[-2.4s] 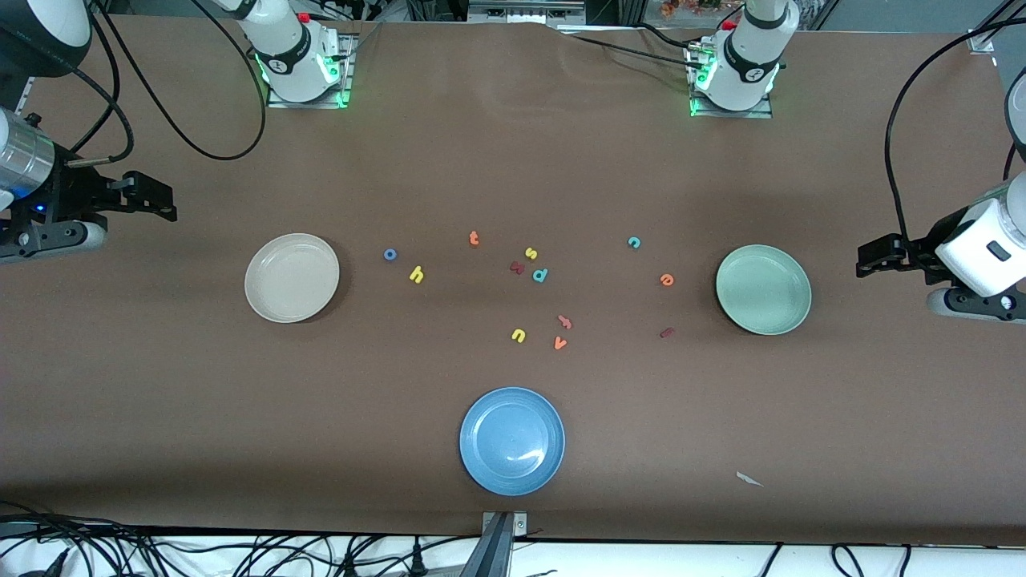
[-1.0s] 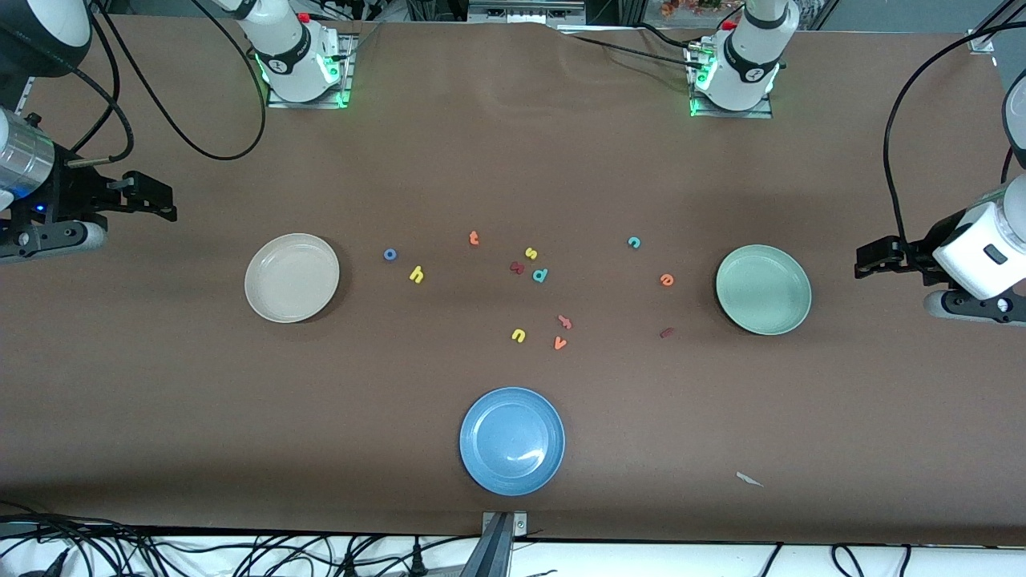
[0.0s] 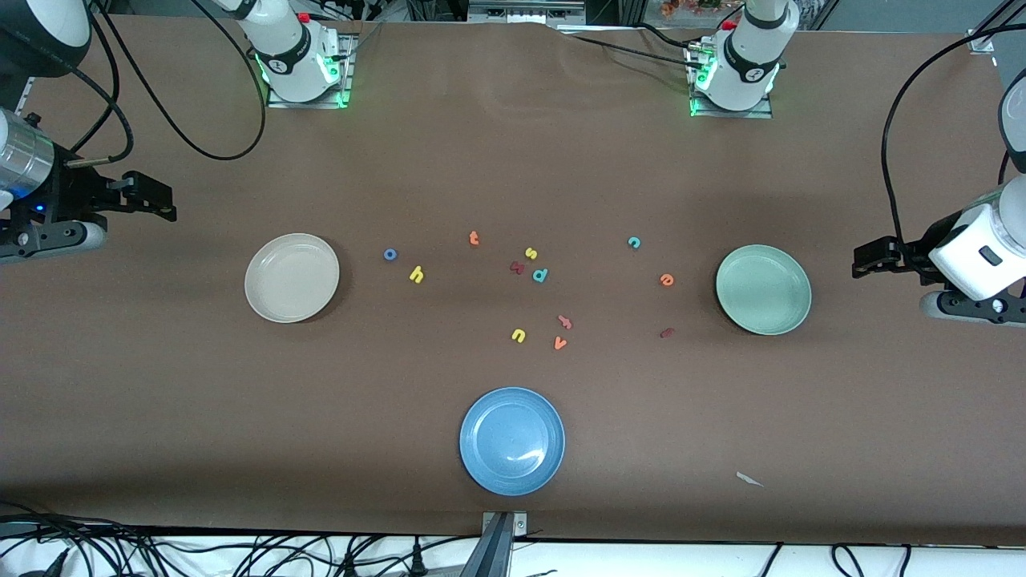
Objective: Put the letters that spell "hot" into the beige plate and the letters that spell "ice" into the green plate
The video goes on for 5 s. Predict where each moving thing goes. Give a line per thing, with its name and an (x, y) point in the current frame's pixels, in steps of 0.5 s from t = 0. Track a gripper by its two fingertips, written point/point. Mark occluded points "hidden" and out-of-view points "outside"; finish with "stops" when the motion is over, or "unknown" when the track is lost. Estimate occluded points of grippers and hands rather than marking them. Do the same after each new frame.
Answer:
robot's left gripper: (856, 271)/(918, 278) (855, 271)/(918, 278) (855, 271)/(917, 278) (837, 271)/(898, 278) (748, 288)/(803, 288) (677, 307)/(723, 299) (660, 297)/(699, 286) (654, 286)/(688, 270) (651, 287)/(675, 274) (655, 286)/(667, 279) (660, 289)/(670, 283)
robot's right gripper: (110, 225)/(173, 215) (110, 225)/(173, 215) (110, 225)/(173, 215) (110, 225)/(173, 215) (108, 225)/(171, 215) (108, 225)/(171, 215) (102, 224)/(165, 216) (97, 224)/(159, 216) (100, 221)/(161, 214) (143, 217)/(201, 205) (193, 231)/(250, 219)

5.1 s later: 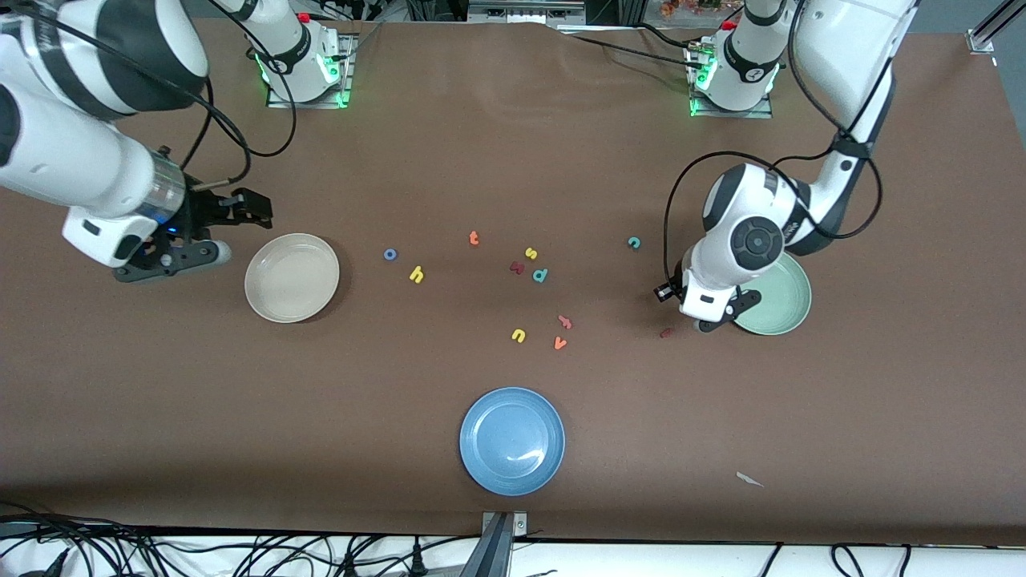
robot's left gripper: (665, 289)/(676, 283) (740, 284)/(753, 279) (740, 292)/(752, 289) (720, 300)/(748, 294) (664, 336)/(703, 322) (666, 347)/(705, 354) (671, 326)/(702, 340) (663, 321)/(685, 332) (662, 322)/(683, 333) (659, 326)/(679, 336) (663, 329)/(672, 333)
robot's right gripper: (211, 236)/(266, 223) (251, 261)/(301, 248) (276, 265)/(322, 252) (318, 256)/(362, 246) (338, 250)/(380, 241) (351, 255)/(392, 247) (359, 258)/(399, 250) (362, 259)/(401, 251) (370, 258)/(408, 251) (374, 256)/(405, 250) (379, 256)/(401, 252)

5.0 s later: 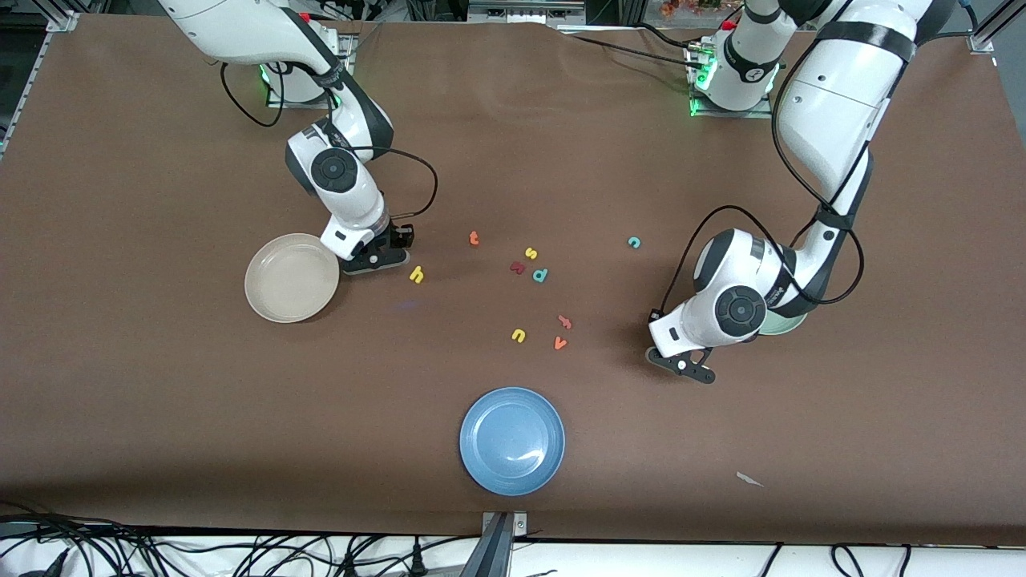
robot's left gripper: (663, 329)/(672, 333) (662, 335)/(666, 336) (749, 302)/(754, 303) (795, 294)/(799, 295) (782, 295)/(805, 302) (719, 290)/(764, 288) (664, 296)/(701, 276) (639, 280)/(667, 254) (626, 259)/(652, 232) (628, 258)/(650, 231) (621, 251)/(638, 228)
robot's right gripper: (380, 256)/(400, 252) (384, 256)/(396, 254) (364, 259)/(376, 257) (315, 271)/(328, 268) (273, 275)/(286, 271) (262, 275)/(290, 268) (291, 271)/(321, 263) (343, 270)/(373, 265) (392, 273)/(422, 271) (397, 276)/(425, 276) (406, 271)/(433, 275)

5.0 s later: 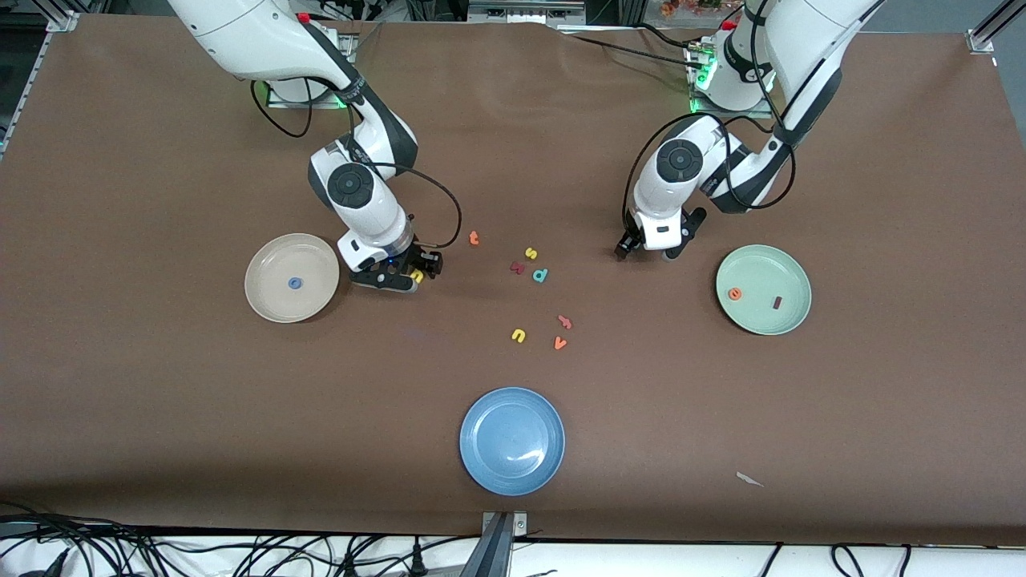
yellow letter h: (417, 274) (417, 276) (415, 276) (407, 275) (393, 274) hidden hidden hidden (322, 279) stops
robot's left gripper: (621, 251)/(639, 228) (623, 250)/(637, 231) (626, 250)/(638, 233) (628, 246)/(634, 239) (637, 267)/(643, 259) (692, 295)/(700, 288) (760, 275)/(771, 272) (746, 279)/(768, 275) (777, 285)/(826, 276) (826, 271)/(881, 260) (839, 280)/(897, 271)
robot's right gripper: (406, 271)/(432, 275) (403, 273)/(429, 278) (405, 274)/(427, 278) (411, 276)/(422, 277) (362, 273)/(374, 273) (284, 272)/(296, 272) (289, 271)/(304, 270) (338, 259)/(364, 261) (407, 245)/(435, 250) (447, 239)/(474, 244) (453, 236)/(480, 242)

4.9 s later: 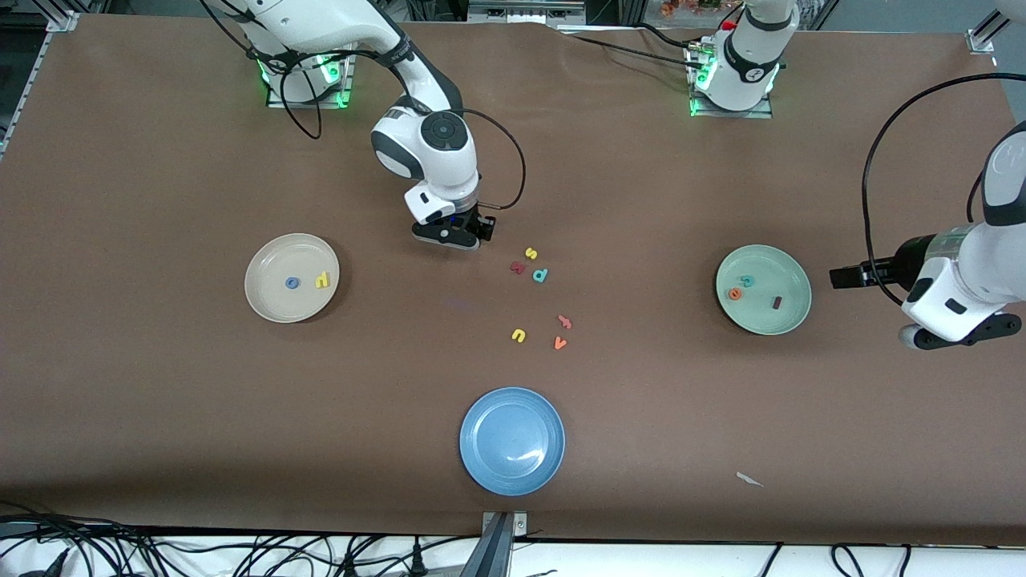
robot's left gripper: (833, 275)/(890, 265) (835, 293)/(898, 284) (884, 285)/(946, 278) (889, 281)/(952, 277) (883, 279)/(947, 278) (873, 277)/(935, 276) (876, 276)/(937, 275) (859, 274)/(921, 276) stops
robot's right gripper: (451, 238)/(478, 244) (458, 234)/(485, 239) (468, 238)/(480, 241) (467, 243)/(474, 245) (396, 262)/(405, 263) (332, 255)/(341, 255) (300, 252)/(309, 252) (287, 248)/(322, 247) (283, 239)/(330, 241) (234, 220)/(291, 221) (129, 211)/(190, 212)

